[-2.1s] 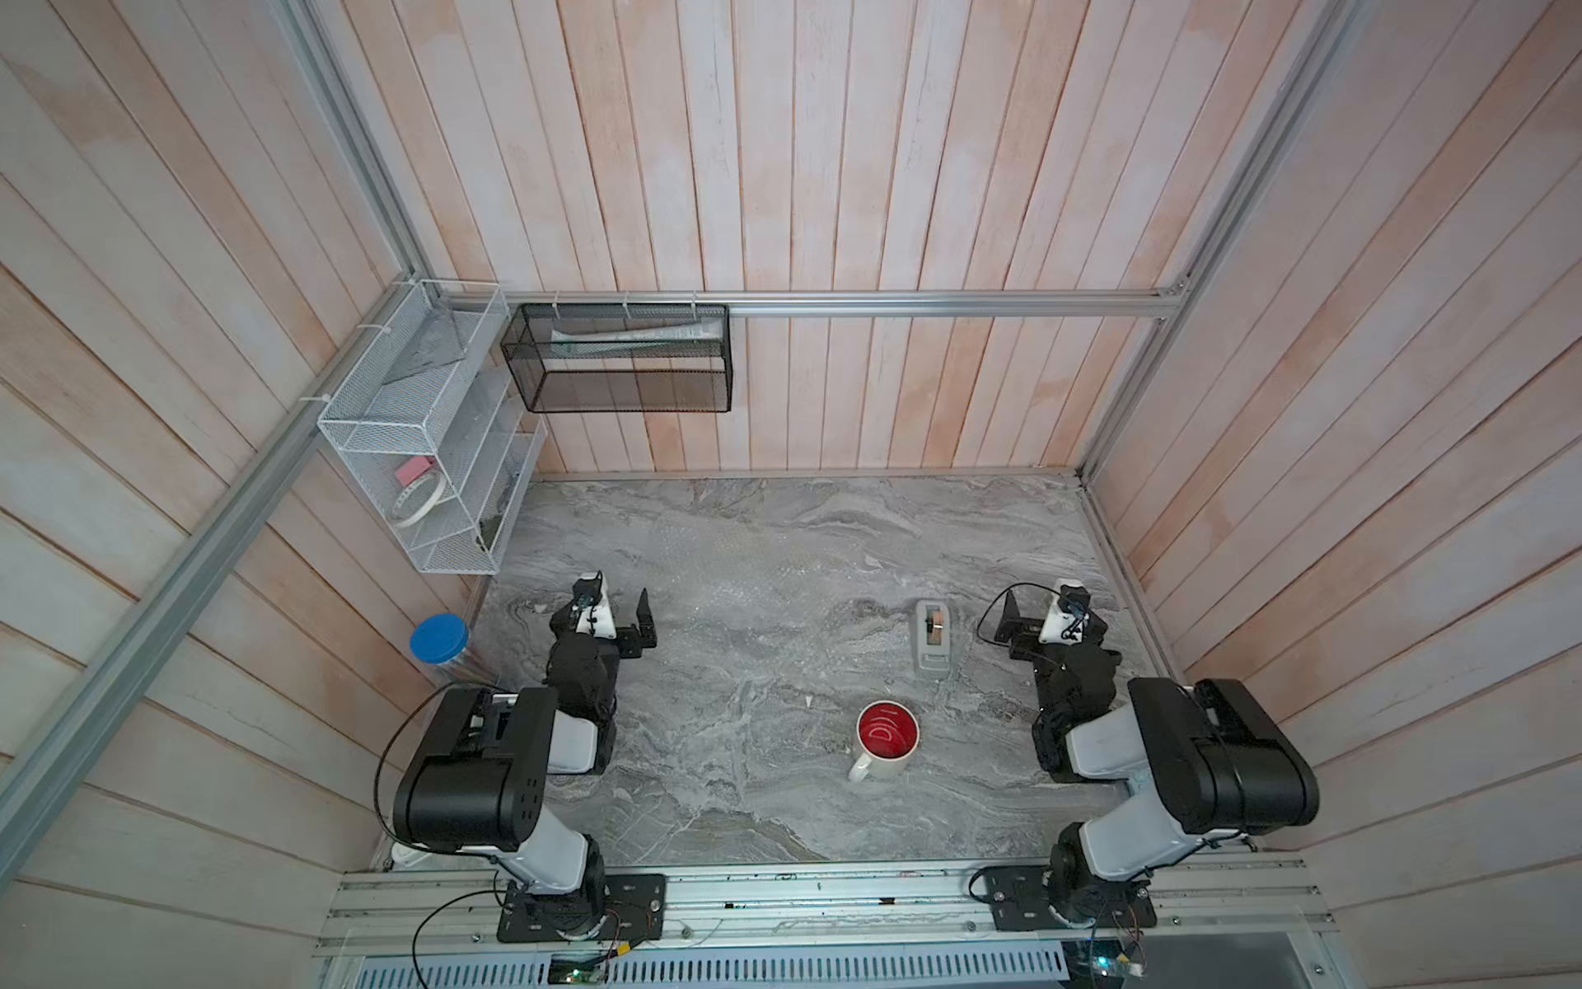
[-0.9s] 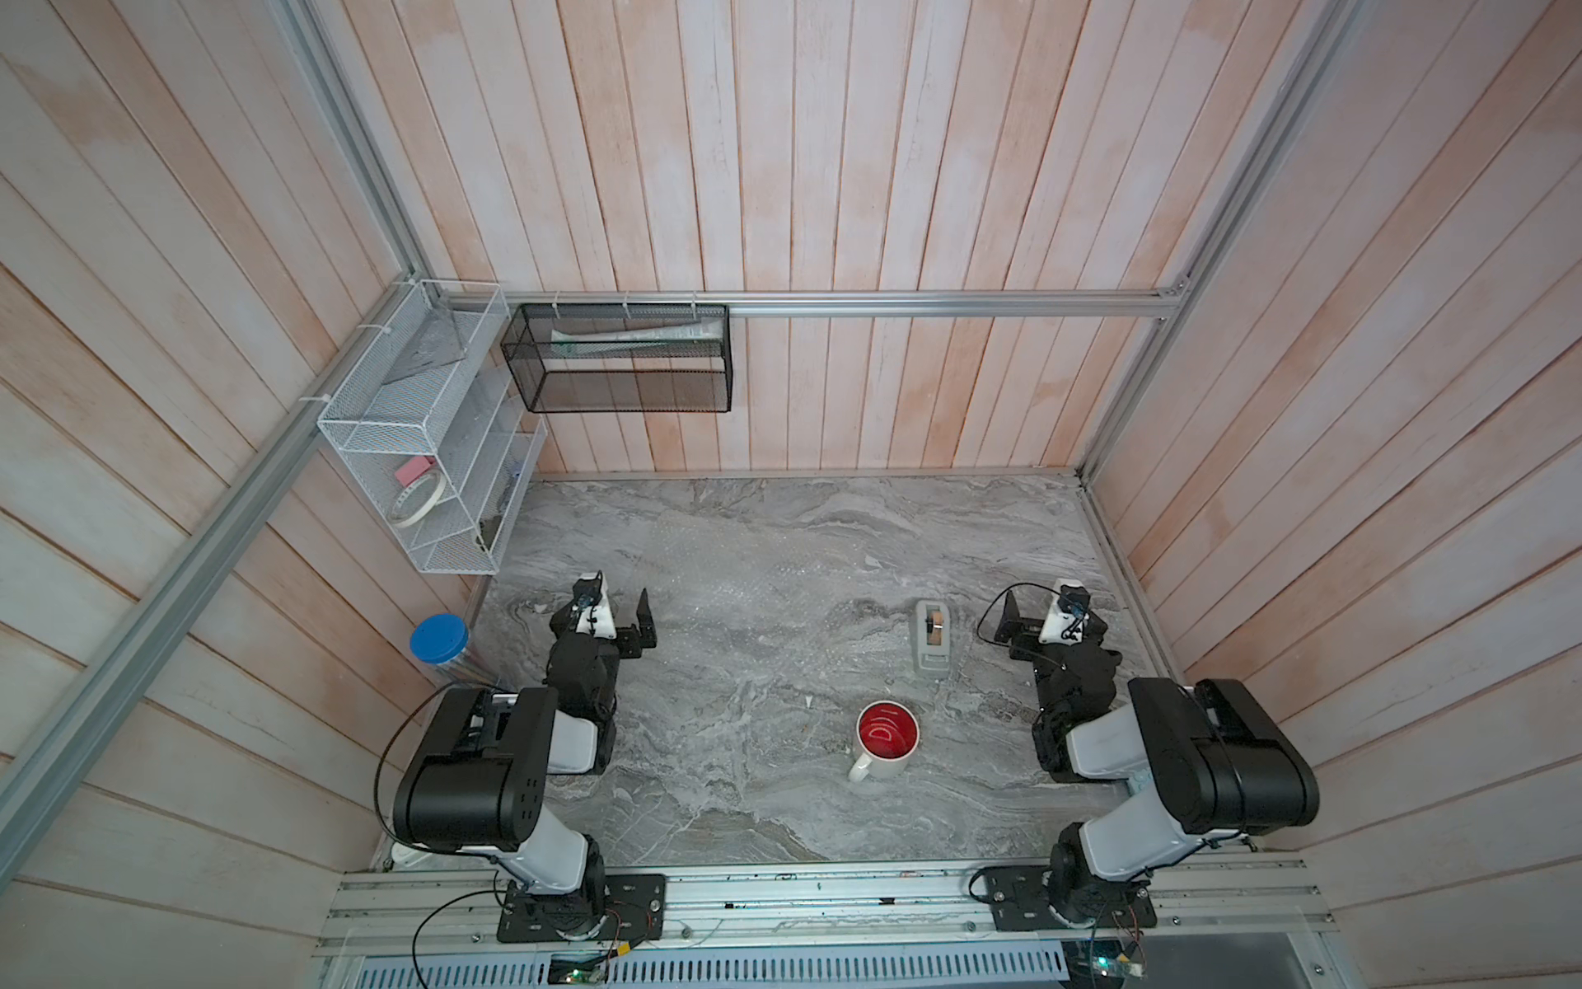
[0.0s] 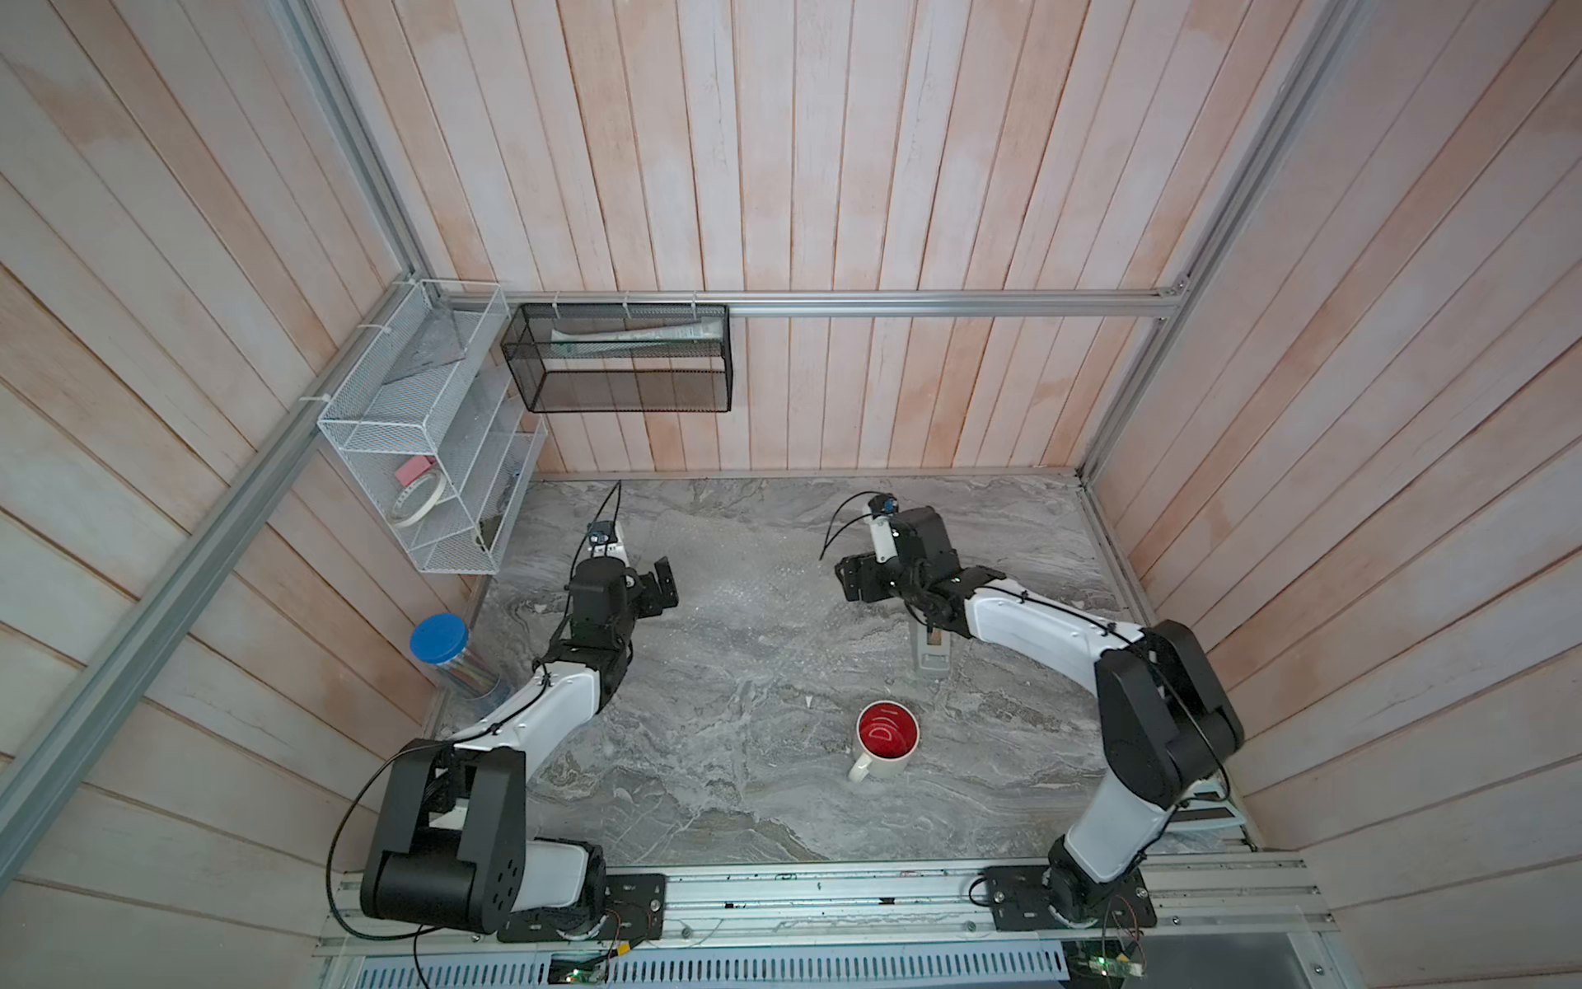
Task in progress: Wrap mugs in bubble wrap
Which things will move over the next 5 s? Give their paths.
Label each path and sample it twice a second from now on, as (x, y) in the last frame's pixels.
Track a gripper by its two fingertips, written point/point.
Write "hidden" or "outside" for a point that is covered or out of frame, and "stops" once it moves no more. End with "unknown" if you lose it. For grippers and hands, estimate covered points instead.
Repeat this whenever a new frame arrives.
white mug with red interior: (885, 734) (885, 734) (885, 734) (885, 734) hidden hidden (885, 731) (885, 717) (878, 710) (834, 620) (798, 561)
robot's left gripper: (606, 571)/(665, 561) (622, 582)/(677, 567) (626, 587)/(680, 570) (640, 597)/(693, 581) (637, 599)/(691, 583) (637, 605)/(690, 589) (638, 608)/(691, 592) (638, 608)/(691, 592) (638, 608)/(692, 592) (647, 614)/(700, 600) (653, 617)/(704, 603)
robot's right gripper: (839, 568)/(882, 558) (817, 643)/(855, 624) (845, 620)/(886, 599) (805, 652)/(861, 643) (818, 785)/(880, 790) (861, 742)/(923, 751) (857, 699)/(917, 699) (900, 704)/(936, 709) (907, 713)/(910, 714) (839, 578)/(842, 577) (817, 553)/(820, 552)

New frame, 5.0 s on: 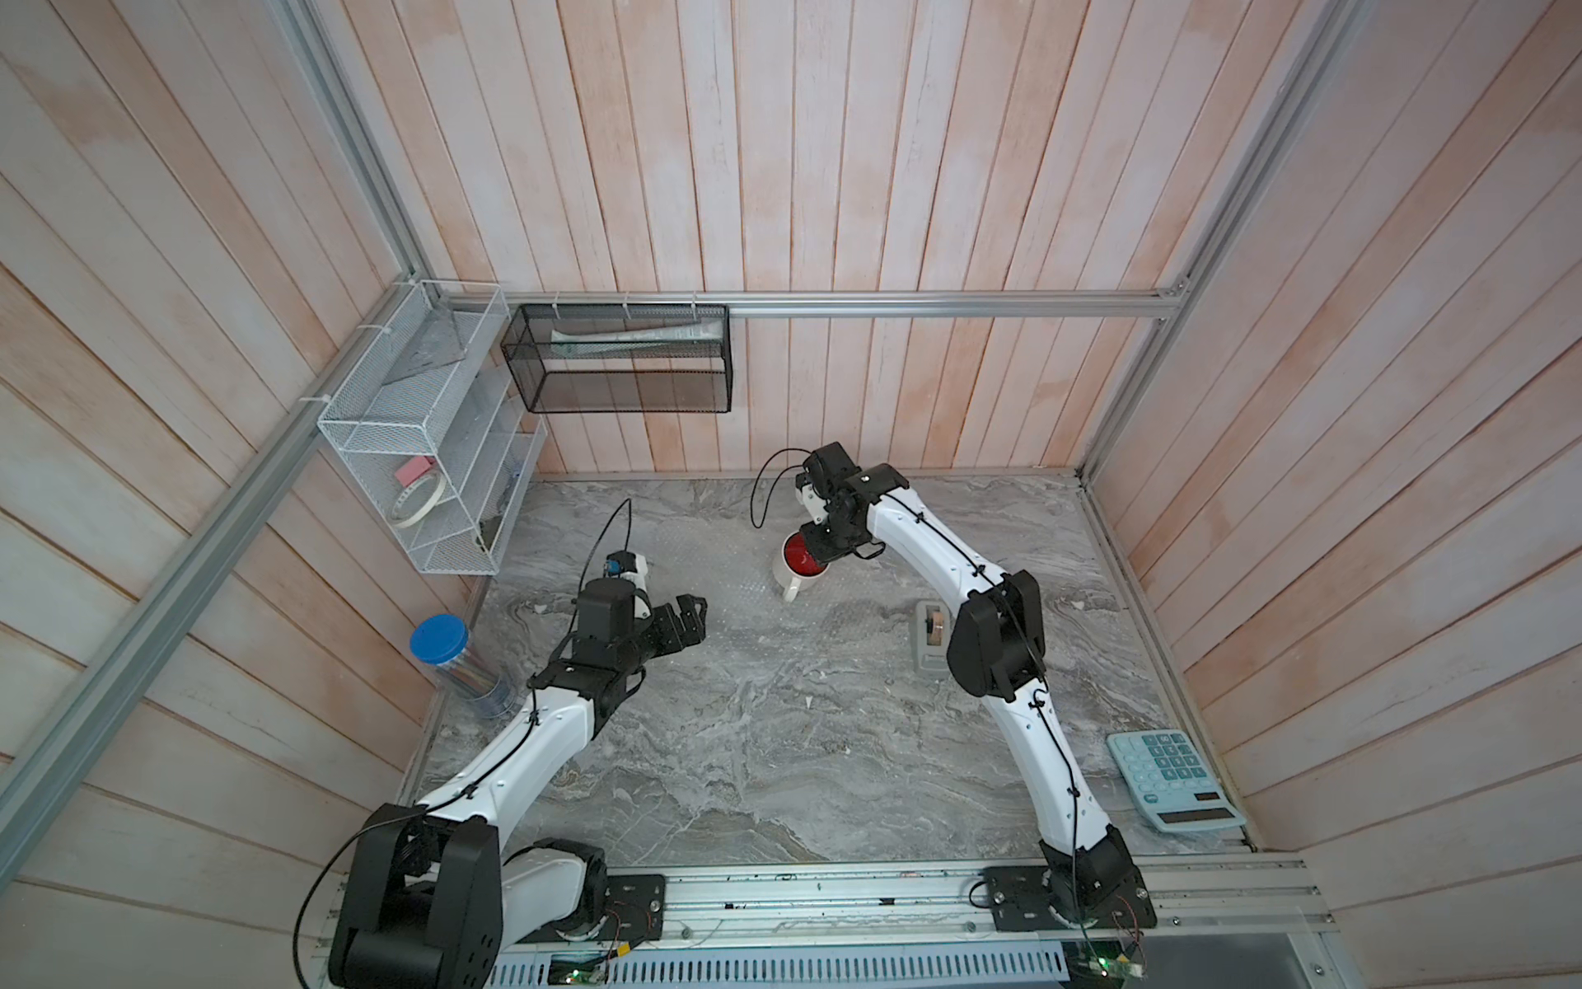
robot's left gripper: (653, 617)/(704, 603) (653, 618)/(705, 604) (653, 618)/(705, 604) (655, 620)/(707, 606) (657, 620)/(708, 606) (657, 620)/(708, 606) (660, 614)/(712, 602) (664, 615)/(715, 604) (664, 616)/(715, 605) (666, 617)/(718, 607) (691, 605)/(744, 604)
robot's right gripper: (817, 553)/(820, 552) (792, 566)/(795, 565) (780, 571)/(801, 561) (835, 595)/(873, 587) (859, 663)/(890, 670) (863, 649)/(878, 655) (867, 637)/(867, 637) (864, 651)/(892, 663) (852, 635)/(866, 642) (869, 639)/(869, 639) (809, 550)/(810, 550)

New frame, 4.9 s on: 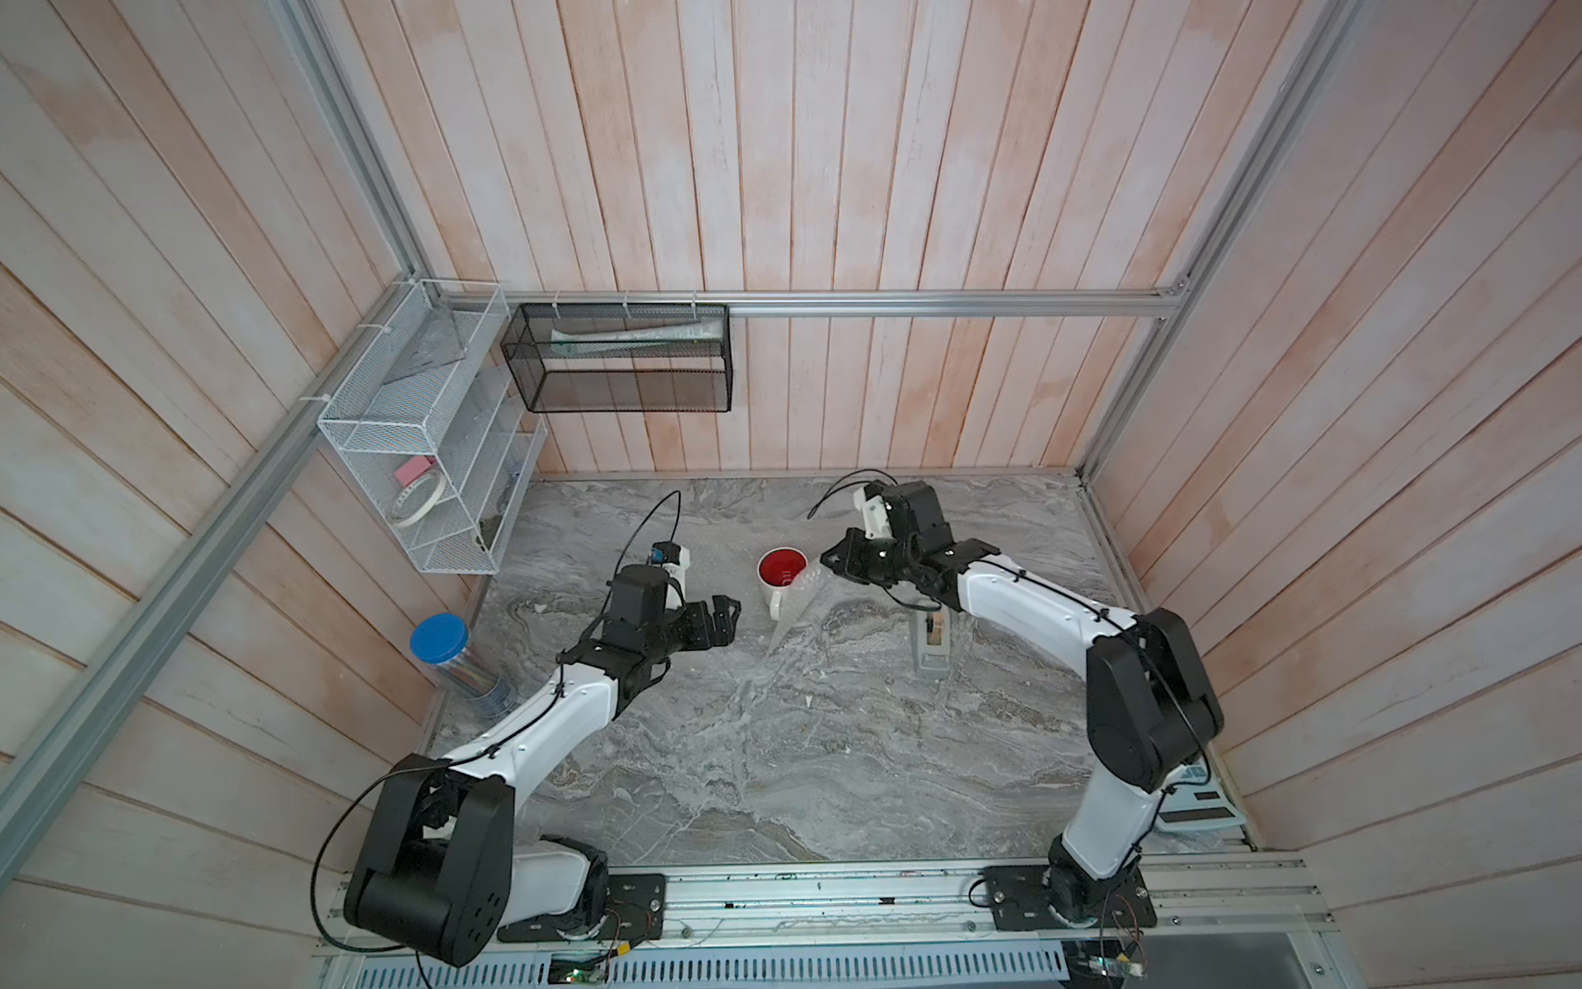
white mug with red interior: (784, 579) (786, 579) (786, 579) (786, 579) (786, 577) (786, 571) (802, 591) (814, 644) stops
clear bubble wrap sheet: (764, 611) (764, 606) (764, 606) (764, 606) (764, 606) (765, 603) (780, 617) (791, 655) stops
robot's left gripper: (685, 611)/(738, 607) (733, 582)/(782, 591) (744, 567)/(793, 575) (740, 564)/(790, 570) (738, 565)/(787, 571) (738, 565)/(788, 570) (712, 580)/(766, 582) (706, 708)/(744, 699) (706, 764)/(743, 754) (684, 769)/(723, 756) (707, 744)/(722, 739)
robot's right gripper: (823, 559)/(823, 559) (791, 549)/(792, 549) (787, 548)/(787, 548) (783, 550)/(789, 552) (799, 544)/(821, 550) (790, 566)/(802, 568) (818, 591)/(822, 591) (838, 647)/(843, 647) stops

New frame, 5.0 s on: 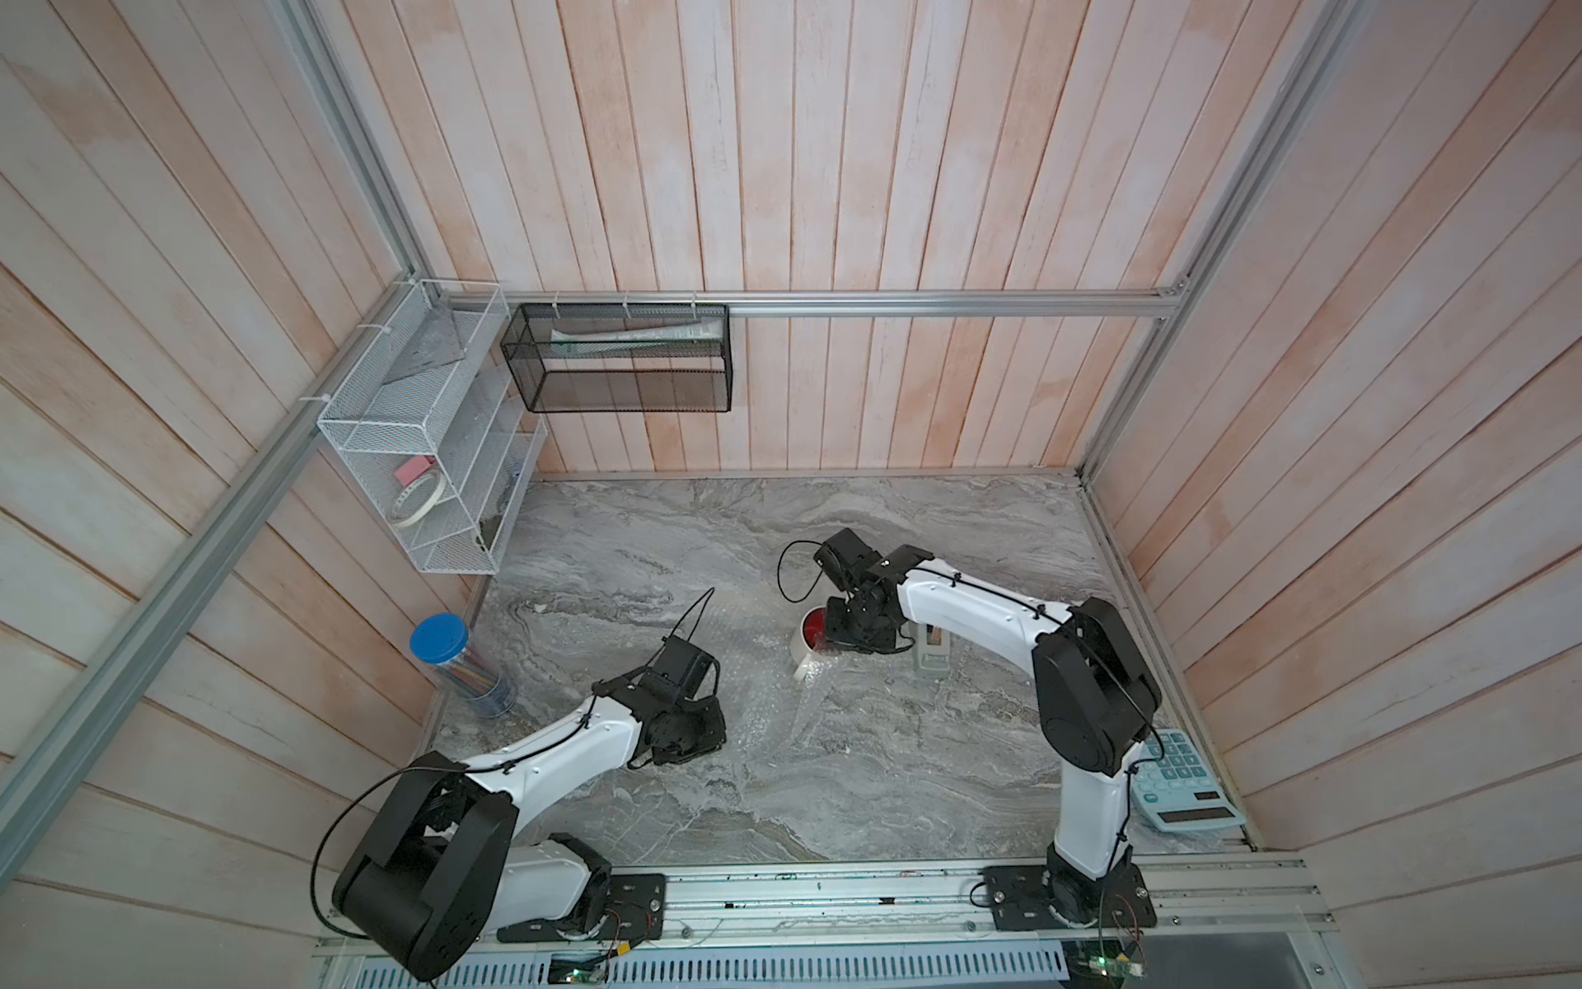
clear bubble wrap sheet: (794, 653) (794, 650) (802, 641) (811, 634) stops
robot's left gripper: (707, 744)/(722, 739) (725, 711)/(726, 711) (796, 636)/(797, 636) (814, 627)/(815, 627) (820, 627)/(821, 627) (820, 630)/(821, 629) (819, 626)/(820, 626) (799, 611)/(828, 607) (779, 649)/(810, 643) (778, 644)/(810, 637) (787, 633)/(810, 634)
robot's right gripper: (842, 644)/(848, 645) (831, 638)/(849, 642) stops

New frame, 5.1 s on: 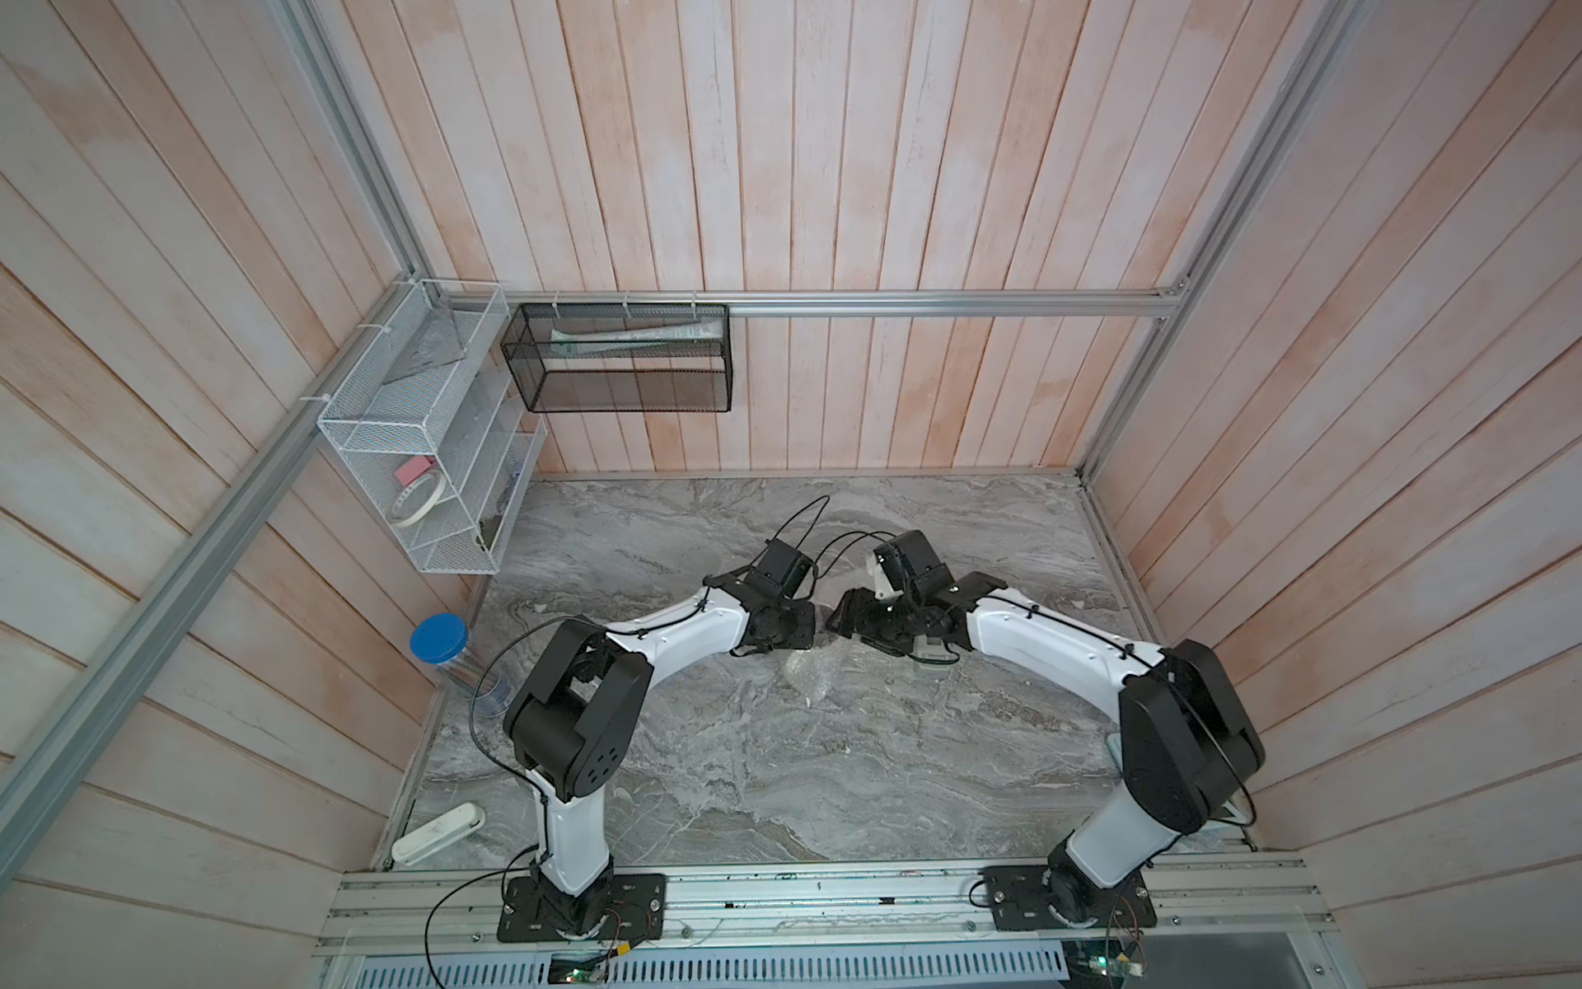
robot's left gripper: (787, 633)/(810, 634) (797, 626)/(818, 632) (801, 624)/(822, 631) (801, 624)/(822, 631) (802, 623)/(822, 631) (802, 623)/(822, 630) (800, 624)/(820, 630) (789, 620)/(817, 629) (729, 617)/(755, 614) (713, 567)/(742, 553) (727, 542)/(759, 527)
robot's right gripper: (828, 626)/(859, 638) (906, 572)/(937, 590) (914, 580)/(939, 597) (906, 572)/(926, 586) (911, 575)/(911, 575) (857, 563)/(857, 563) (825, 624)/(825, 624) (819, 623)/(819, 623) stops

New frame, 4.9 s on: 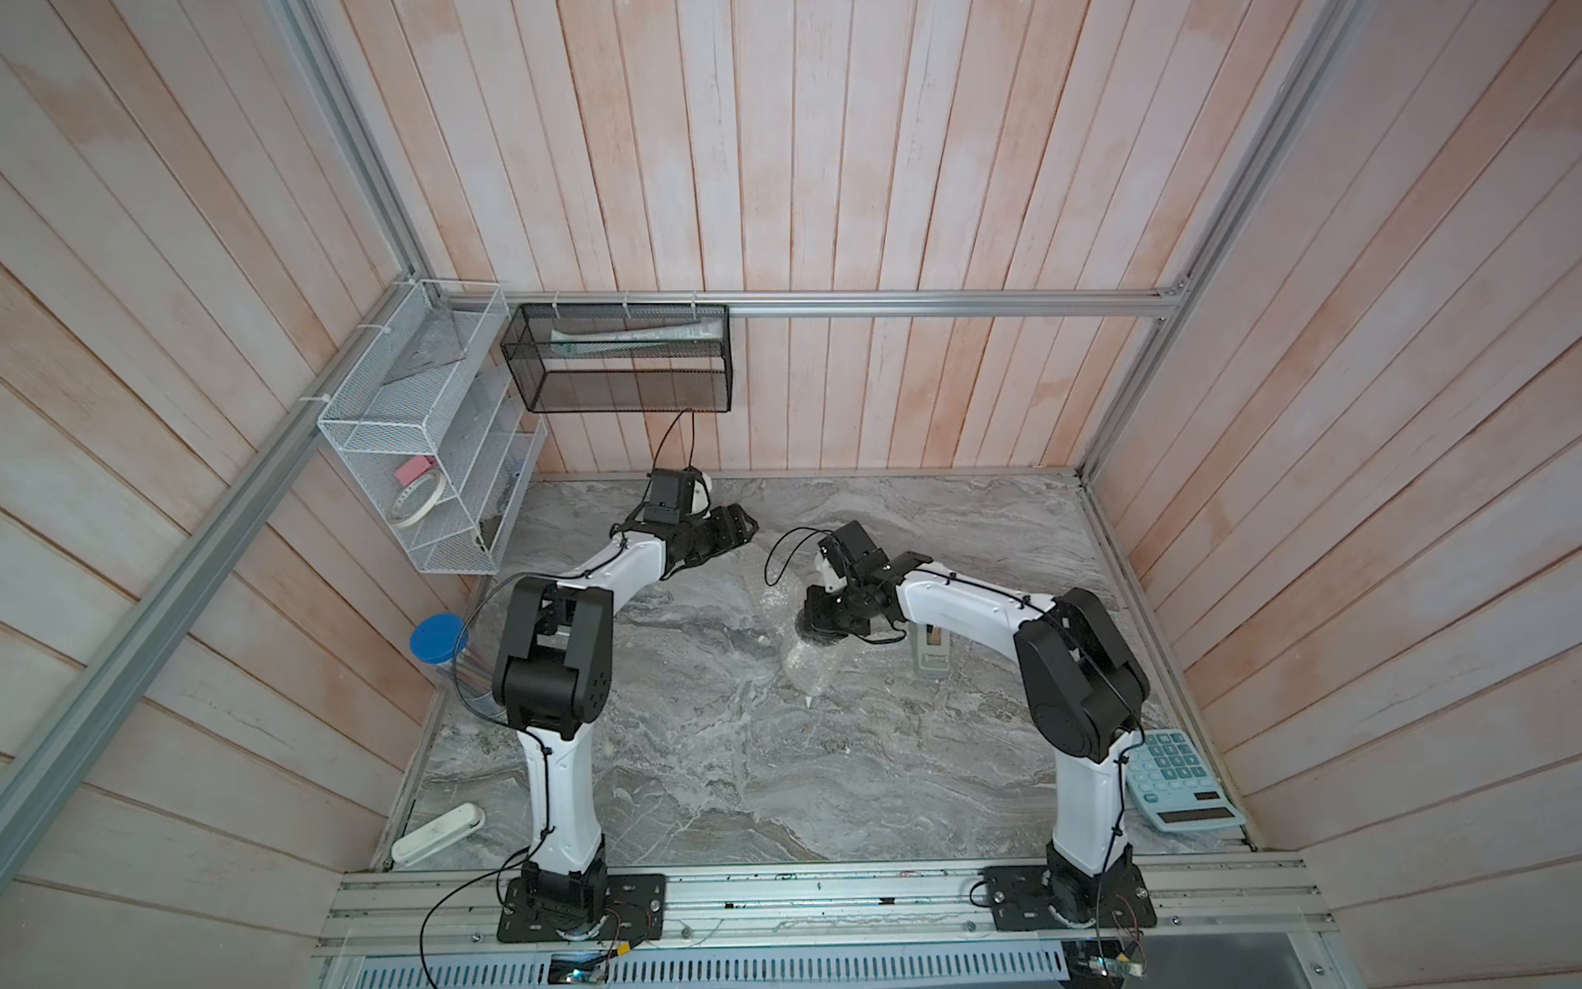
robot's left gripper: (725, 541)/(757, 526) (741, 553)/(774, 542) (756, 553)/(757, 553) (755, 575)/(756, 575) (759, 605)/(760, 605) (795, 630)/(796, 630) (795, 624)/(796, 624) (808, 616)/(809, 616) (812, 629)/(813, 629) (816, 623)/(816, 623) (772, 619)/(773, 619)

